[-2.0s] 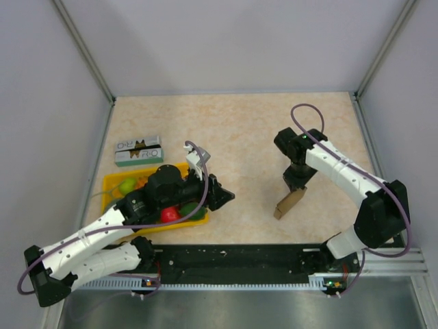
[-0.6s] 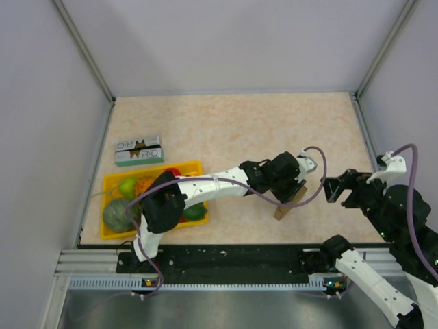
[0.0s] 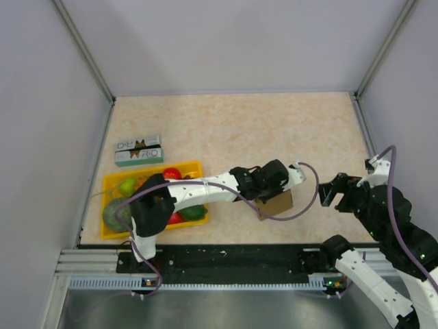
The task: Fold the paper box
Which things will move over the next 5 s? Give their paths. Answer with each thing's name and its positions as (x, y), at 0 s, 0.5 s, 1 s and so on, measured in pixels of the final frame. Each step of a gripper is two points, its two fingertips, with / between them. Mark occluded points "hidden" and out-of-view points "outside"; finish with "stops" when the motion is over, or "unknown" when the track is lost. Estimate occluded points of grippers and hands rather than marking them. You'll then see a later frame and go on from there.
brown cardboard box: (274, 204) hidden (255, 185) (252, 192) (250, 184) (250, 184) (250, 184) (250, 184) (250, 184) (249, 181) (249, 170)
robot's left gripper: (270, 191)/(270, 191) (259, 182)/(259, 182) (254, 186)/(254, 186) (254, 185)/(254, 187) (246, 164)/(249, 174) (227, 146)/(236, 149) (223, 171)/(233, 169) (226, 179)/(234, 173) (227, 182)/(235, 175) (230, 178)/(233, 176) (233, 159)/(236, 157)
robot's right gripper: (319, 184)/(342, 186) (314, 173)/(336, 177) (302, 178)/(324, 181) (286, 185)/(307, 187) (286, 187)/(307, 186) (272, 178)/(288, 181) (269, 173)/(282, 185) (266, 173)/(274, 184) (264, 172)/(270, 181) (265, 174)/(266, 177) (267, 162)/(268, 163)

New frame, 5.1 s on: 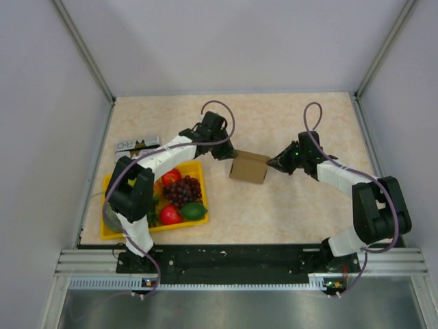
robot's left gripper: (234, 156)/(237, 155) (236, 161)/(239, 160) (238, 162)/(241, 162) (242, 164)/(248, 165) (215, 142)/(228, 145) (228, 154)/(234, 157) (230, 149)/(235, 153) (232, 150)/(235, 152) (233, 152)/(235, 153) (232, 152)/(235, 155) (233, 143)/(239, 148)
robot's right gripper: (268, 163)/(268, 164) (268, 161)/(269, 161) (268, 166)/(269, 166) (265, 173)/(267, 173) (270, 170)/(276, 168) (270, 178)/(276, 175) (268, 173)/(273, 171) (267, 168)/(271, 166) (265, 170)/(269, 168) stops

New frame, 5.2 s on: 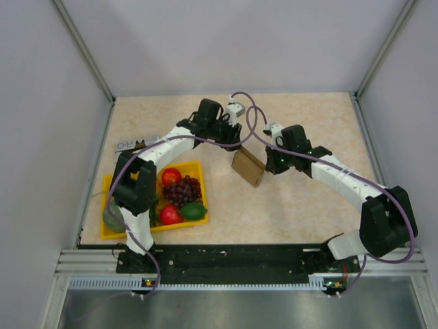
brown cardboard box: (248, 167) (248, 167) (248, 167) (248, 167) (248, 167) (248, 167) (246, 166) (244, 166) (245, 173) (244, 176) (244, 179)
robot's left gripper: (236, 143)/(241, 147) (239, 144)/(241, 146) (237, 146)/(241, 150) (232, 139)/(236, 142) (237, 143)/(240, 146) (239, 147)/(240, 148) (236, 150)/(236, 150) (230, 153)/(230, 153) (230, 161)/(230, 161) (228, 166)/(228, 166) (226, 170)/(226, 170)

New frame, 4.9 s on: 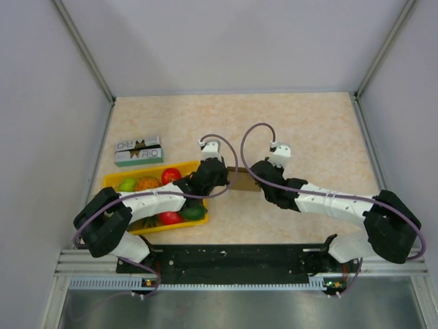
brown cardboard box: (244, 179) (244, 180) (244, 180) (244, 181) (244, 181) (244, 182) (244, 182) (244, 182) (244, 182) (246, 188) (247, 187)
robot's left gripper: (227, 170)/(227, 170) (226, 172)/(226, 172) (217, 177)/(229, 178) (227, 164)/(231, 166) (227, 170)/(231, 172) (222, 171)/(228, 173) (224, 171)/(227, 173) (225, 173)/(227, 174) (227, 172)/(227, 172) (229, 177)/(229, 177) (233, 165)/(233, 165)

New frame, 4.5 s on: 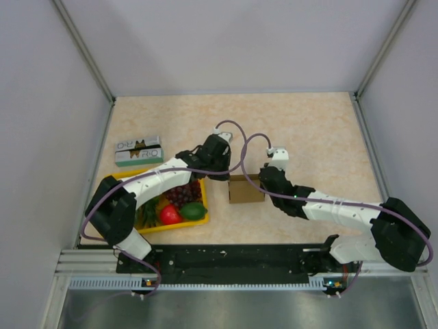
brown cardboard box: (246, 188) (247, 187) (247, 185) (248, 183) (250, 181) (252, 183) (251, 169) (249, 165) (246, 160) (244, 157) (241, 156)
robot's left gripper: (229, 177)/(229, 177) (233, 164)/(233, 164) (232, 165)/(232, 165) (231, 170)/(231, 170) (233, 170)/(233, 170) (234, 173)/(234, 173) (239, 180)/(239, 180) (229, 174)/(241, 176) (237, 146)/(238, 146) (236, 149)/(236, 149) (233, 148)/(234, 148)
robot's right gripper: (264, 176)/(264, 176) (266, 175)/(266, 175) (267, 169)/(267, 169) (263, 175)/(269, 174) (259, 183)/(272, 182) (252, 199)/(257, 199) (243, 183)/(248, 183) (252, 177)/(260, 178) (252, 162)/(257, 164) (245, 146)/(245, 147) (246, 148)/(246, 149)

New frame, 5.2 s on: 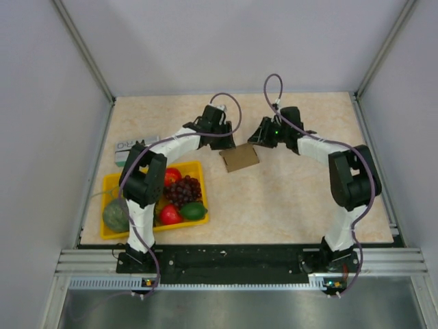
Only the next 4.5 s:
brown cardboard box: (240, 157) (241, 157) (239, 157) (237, 156) (236, 156) (245, 161) stops
robot's left gripper: (226, 148)/(234, 147) (219, 150)/(231, 148) (217, 163)/(226, 161) (222, 158)/(228, 156) (219, 152)/(222, 152) (233, 159)/(233, 159) (242, 167)/(242, 167) (228, 153)/(240, 155) (227, 149)/(242, 146) (217, 153)/(232, 150)
robot's right gripper: (249, 141)/(254, 143) (253, 143)/(262, 144) (248, 149)/(255, 150) (247, 149)/(252, 149) (246, 158)/(251, 156) (257, 173)/(264, 169) (257, 173)/(264, 169) (259, 158)/(274, 159) (258, 167)/(266, 182) (262, 158)/(266, 174)

